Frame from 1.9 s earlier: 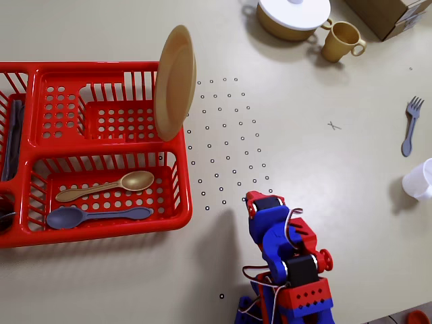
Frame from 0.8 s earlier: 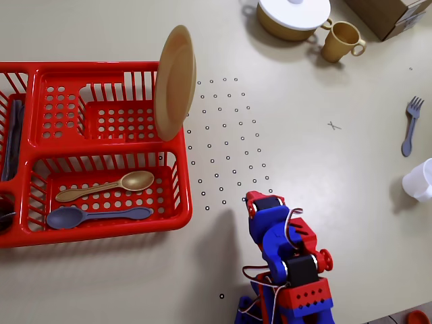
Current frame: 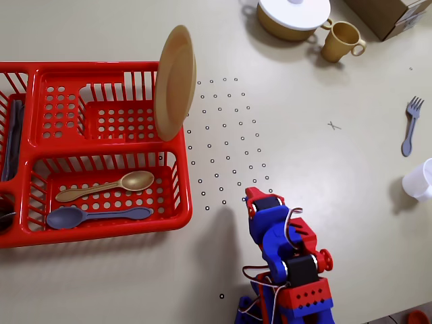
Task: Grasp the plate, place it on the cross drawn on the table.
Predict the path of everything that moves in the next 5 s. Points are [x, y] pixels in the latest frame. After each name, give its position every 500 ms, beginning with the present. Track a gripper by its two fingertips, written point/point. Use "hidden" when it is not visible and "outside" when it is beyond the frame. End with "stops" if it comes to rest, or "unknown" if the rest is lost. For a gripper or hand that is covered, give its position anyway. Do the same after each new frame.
tan plate: [175, 83] [175, 83] [175, 83] [175, 83] [175, 83] [174, 83] [174, 83] [172, 83] [169, 80] [158, 67] [166, 52]
red and blue gripper: [248, 189]/[248, 194] [226, 168]/[234, 180] [201, 140]/[226, 145] [176, 111]/[219, 105] [175, 105]/[210, 100] [174, 99]/[202, 96] [173, 92]/[193, 91] [174, 91]/[186, 91] [173, 85]/[179, 87] [165, 63]/[171, 66] [178, 41]/[183, 46]

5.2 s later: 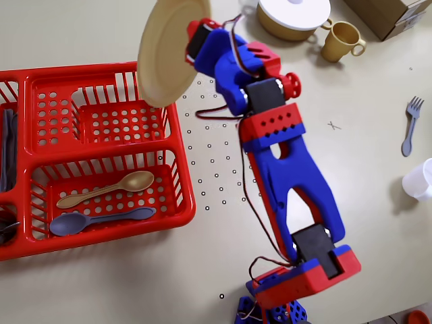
tan plate: [175, 45] [224, 30] [296, 41] [339, 86] [337, 121] [334, 125] [332, 116] [317, 107] [315, 109] stops
red and blue gripper: [189, 33]/[194, 38] [255, 24]/[258, 29] [329, 47]/[328, 53] [368, 95]/[365, 101] [365, 125]/[362, 131] [355, 131]/[352, 138] [353, 131]/[349, 140] [343, 135]/[336, 147] [313, 113]/[308, 118] [258, 147]/[255, 152] [247, 176]/[244, 181]

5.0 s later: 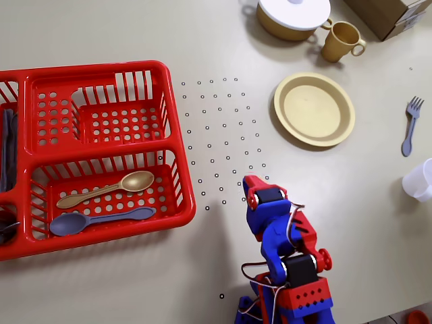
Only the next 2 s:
red and blue gripper: [247, 176]/[244, 181] [247, 194]/[245, 199] stops

